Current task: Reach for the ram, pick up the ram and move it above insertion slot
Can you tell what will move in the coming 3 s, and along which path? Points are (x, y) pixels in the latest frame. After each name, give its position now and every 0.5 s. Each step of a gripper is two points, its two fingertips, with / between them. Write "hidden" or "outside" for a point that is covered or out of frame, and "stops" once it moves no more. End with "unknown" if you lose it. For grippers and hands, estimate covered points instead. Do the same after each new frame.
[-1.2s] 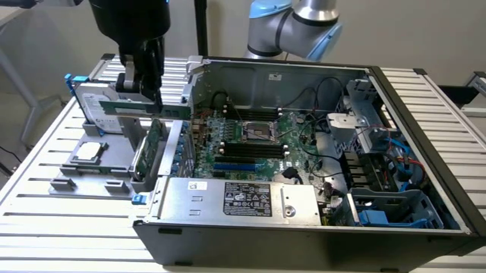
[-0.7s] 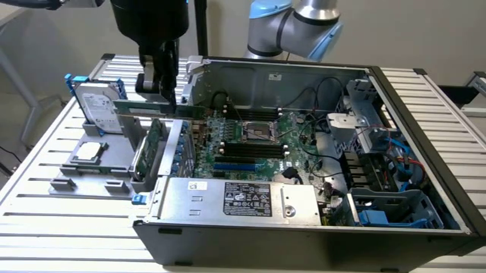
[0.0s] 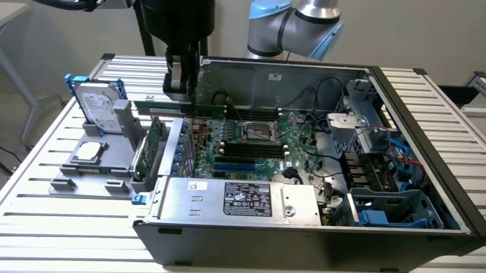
green RAM module: (179, 109) (193, 107) (206, 105) (219, 103) (230, 101) (241, 100) (249, 99)
gripper: (186, 112)/(189, 109) (200, 110)/(202, 107) (213, 108)/(215, 105) (226, 107)/(228, 103) (238, 104)/(240, 101) (249, 103)/(251, 100) (257, 102)/(259, 99)

